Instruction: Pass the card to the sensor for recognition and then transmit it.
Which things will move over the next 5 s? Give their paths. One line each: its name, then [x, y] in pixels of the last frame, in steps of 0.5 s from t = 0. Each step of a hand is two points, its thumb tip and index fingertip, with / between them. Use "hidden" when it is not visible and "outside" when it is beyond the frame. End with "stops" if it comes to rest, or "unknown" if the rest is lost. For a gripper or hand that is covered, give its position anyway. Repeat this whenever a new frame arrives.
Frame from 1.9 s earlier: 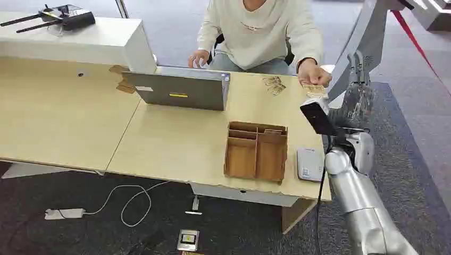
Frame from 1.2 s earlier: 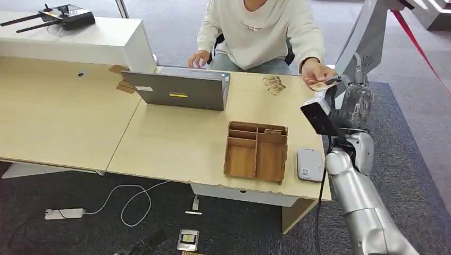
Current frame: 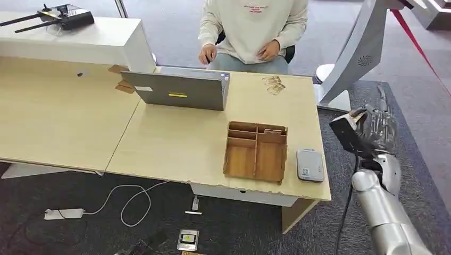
yellow printed card: [353, 118] [352, 149] hidden hidden hidden hidden hidden hidden hidden [348, 120] [372, 84]
right robot hand: [354, 120]/[351, 114] [352, 151]/[349, 145] [340, 153]/[338, 147] [326, 153]/[322, 147] [311, 153]/[307, 147] [304, 158]/[302, 153] [316, 161]/[314, 156] [331, 148]/[329, 143] [346, 135]/[343, 129] [362, 123]/[358, 115] [382, 90]/[381, 79]
human hand on the left: [214, 56]/[211, 61] [221, 56]/[218, 61] [223, 56]/[221, 61] [223, 56]/[221, 62] [223, 56]/[221, 62] [223, 56]/[221, 62] [223, 56]/[221, 62] [225, 57]/[222, 62] [226, 57]/[224, 63] [227, 57]/[225, 63] [229, 63]/[227, 69]
human hand on the right: [259, 52]/[260, 58] [256, 54]/[257, 61] [256, 56]/[256, 62] [256, 56]/[256, 62] [256, 56]/[256, 62] [256, 56]/[256, 62] [256, 56]/[256, 62] [261, 50]/[261, 57] [266, 45]/[266, 52] [271, 40]/[271, 47] [335, 50]/[328, 63]

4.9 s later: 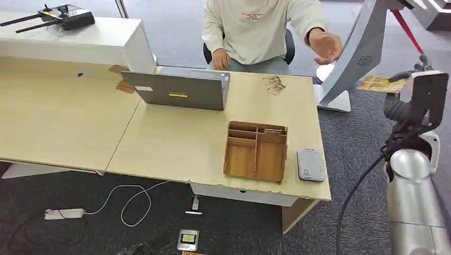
yellow printed card: [381, 85] [334, 82] [304, 82] [290, 76] [272, 71] [272, 80] stops
right robot hand: [392, 90]/[390, 80] [342, 88]/[344, 75] [311, 87]/[317, 71] [306, 90]/[321, 62] [303, 91]/[328, 52] [301, 103]/[325, 65] [286, 136]/[305, 97] [271, 137]/[287, 96] [270, 140]/[286, 105] [269, 143]/[284, 115] [268, 147]/[283, 124]
left robot hand: [156, 250]/[165, 235] [162, 248]/[172, 233] [166, 246]/[177, 231] [167, 246]/[178, 230] [166, 246]/[177, 230] [165, 246]/[175, 231] [162, 248]/[173, 233] [166, 246]/[176, 231] [167, 245]/[178, 230] stops
human hand on the left: [229, 63]/[227, 69] [231, 62]/[229, 69] [233, 61]/[231, 68] [235, 58]/[233, 65] stops
human hand on the right: [339, 46]/[333, 60] [317, 65]/[311, 74] [302, 77]/[300, 82] [288, 71]/[293, 74] [271, 57]/[275, 63] [266, 56]/[266, 62] [252, 59]/[252, 66] stops

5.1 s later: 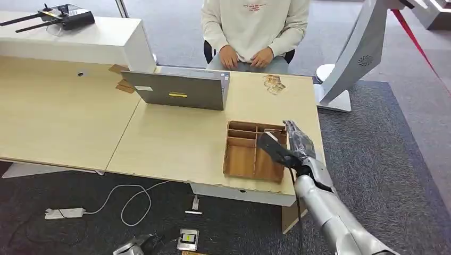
small tan card: [273, 132] [273, 132] [273, 132] [273, 132] [273, 132] [273, 132] [273, 132] hidden hidden [314, 58] hidden
right robot hand: [268, 145]/[283, 122] [270, 132]/[288, 99] [271, 130]/[289, 98] [269, 133]/[284, 103] [267, 136]/[279, 107] [267, 137]/[275, 112] [268, 135]/[272, 118] [274, 128]/[277, 114] [281, 119]/[283, 108] [313, 71]/[317, 57] [308, 63]/[313, 49]
human hand on the right: [251, 58]/[251, 66] [251, 58]/[251, 66] [251, 58]/[251, 66] [251, 58]/[251, 66] [251, 58]/[251, 66] [251, 58]/[251, 66] [251, 58]/[251, 66] [251, 58]/[251, 66] [251, 58]/[251, 66] [264, 39]/[264, 46] [291, 56]/[284, 67]

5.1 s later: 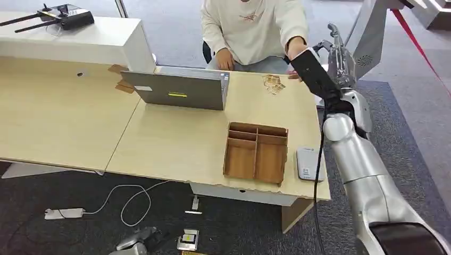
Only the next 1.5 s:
small tan card: hidden hidden [278, 83] [250, 59]
right robot hand: [305, 63]/[310, 51] [285, 74]/[287, 63] [295, 78]/[316, 51] [385, 111]/[407, 90]
human hand on the left: [233, 63]/[231, 70] [218, 65]/[214, 73] [212, 66]/[206, 75] [222, 50]/[219, 56]
human hand on the right: [297, 62]/[288, 73] [285, 71]/[285, 80] [278, 77]/[284, 84] [251, 56]/[253, 61]

